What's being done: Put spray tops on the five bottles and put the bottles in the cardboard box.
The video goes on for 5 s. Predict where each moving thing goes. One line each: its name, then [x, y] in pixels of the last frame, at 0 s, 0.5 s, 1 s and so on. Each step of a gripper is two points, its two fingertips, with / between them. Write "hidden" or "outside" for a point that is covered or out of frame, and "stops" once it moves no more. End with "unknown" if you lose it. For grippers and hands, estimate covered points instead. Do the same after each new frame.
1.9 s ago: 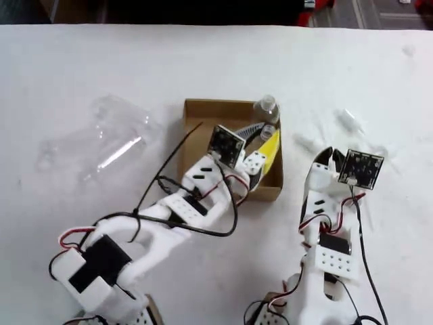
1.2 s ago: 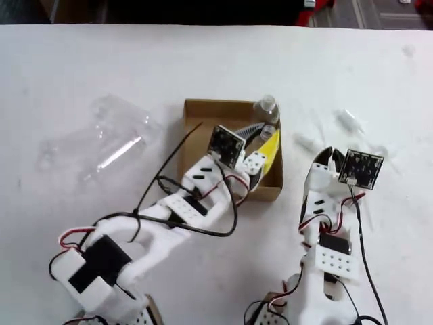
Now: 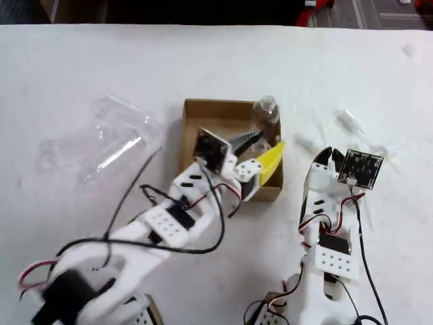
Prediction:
left gripper: [262, 131]/[284, 142] [208, 102]/[237, 108] [178, 85]/[205, 89] [133, 81]/[159, 85] [115, 110]/[139, 120] [112, 126]/[134, 139] [120, 102]/[137, 116] [133, 106]/[144, 126] [146, 111]/[152, 136] [155, 116]/[157, 137] [157, 112]/[157, 127]
right gripper: [332, 147]/[336, 149] [332, 147]/[336, 149] [332, 147]/[336, 149] [326, 146]/[331, 148] [326, 146]/[331, 148] [326, 146]/[331, 148] [326, 146]/[331, 148] [323, 145]/[327, 147] [319, 145]/[324, 147] [317, 144]/[322, 146] [314, 144]/[319, 145]

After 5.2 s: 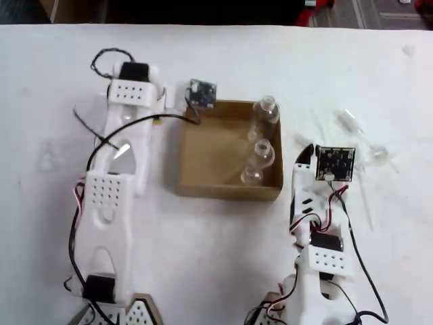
clear plastic bottle: [129, 111] hidden hidden hidden hidden [203, 137] [218, 122] [221, 122] [224, 121] [226, 118] [227, 118]
left gripper: [157, 108]/[158, 123] [162, 90]/[168, 104] [167, 94]/[176, 107] [173, 98]/[184, 110] [209, 118]/[222, 129] [223, 99]/[238, 105] [227, 86]/[243, 90] [226, 90]/[242, 93] [227, 91]/[241, 94] [229, 87]/[243, 91] [229, 87]/[244, 91]

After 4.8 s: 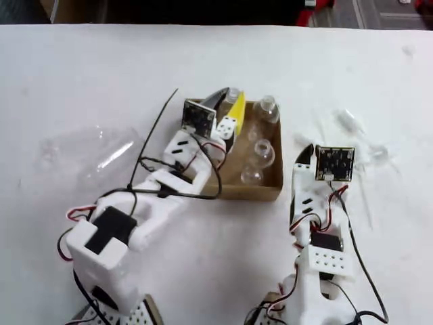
left gripper: [229, 87]/[244, 91] [229, 87]/[244, 91] [230, 87]/[244, 91] [231, 87]/[247, 92] [232, 89]/[254, 96] [229, 90]/[256, 98] [213, 84]/[241, 87] [187, 77]/[217, 75] [122, 82]/[154, 78] [57, 154]/[84, 163] [20, 193]/[40, 213]

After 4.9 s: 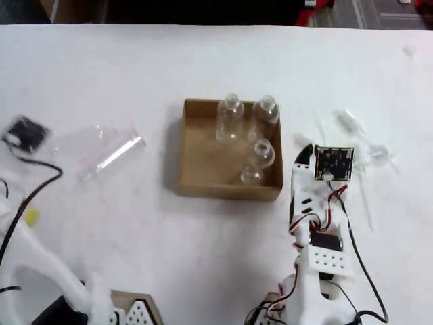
clear plastic bottle: [73, 148] hidden hidden [73, 148] [73, 148] [77, 144] [84, 139] [90, 133] hidden hidden hidden
left gripper: [14, 200]/[34, 220] [47, 163]/[62, 186] [81, 125]/[91, 153] [101, 103]/[108, 131] [106, 106]/[112, 134] [110, 118]/[116, 146] [113, 117]/[119, 139] [116, 112]/[122, 127] [113, 115]/[121, 128] [109, 117]/[120, 130] [109, 110]/[121, 119]

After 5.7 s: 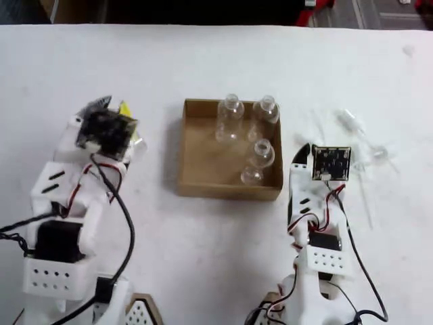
clear plastic bottle: hidden [143, 140] [166, 125] [190, 122] [198, 121] [200, 118] [196, 112] stops
left gripper: [111, 95]/[124, 101] [148, 98]/[160, 102] [163, 87]/[175, 90] [192, 85]/[203, 87] [203, 85]/[213, 87] [206, 83]/[215, 85] [198, 75]/[207, 77] [198, 76]/[211, 78] [198, 78]/[225, 85] [152, 87]/[192, 87] [76, 100]/[129, 86]

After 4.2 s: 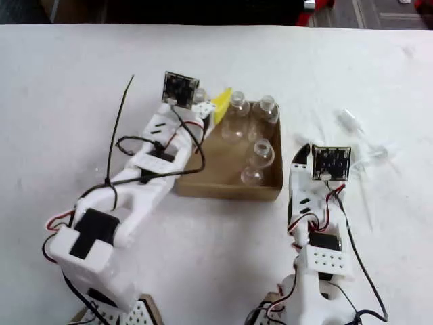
clear plastic bottle: [114, 154] [114, 154] [114, 154] [114, 154] [114, 154] [114, 154] [115, 154] [113, 152] [104, 146] [91, 140] [83, 152]
left gripper: [198, 79]/[231, 87] [122, 92]/[167, 86] [63, 128]/[112, 113] [44, 174]/[83, 150] [52, 181]/[81, 143] [67, 183]/[89, 139] [79, 177]/[94, 142] [79, 159]/[86, 143] [67, 142]/[74, 128] [59, 116]/[72, 106] [62, 109]/[78, 103]
right gripper: [309, 143]/[314, 145] [309, 143]/[314, 145] [309, 143]/[314, 145] [308, 143]/[312, 145] [302, 143]/[307, 144] [298, 142]/[303, 144] stops

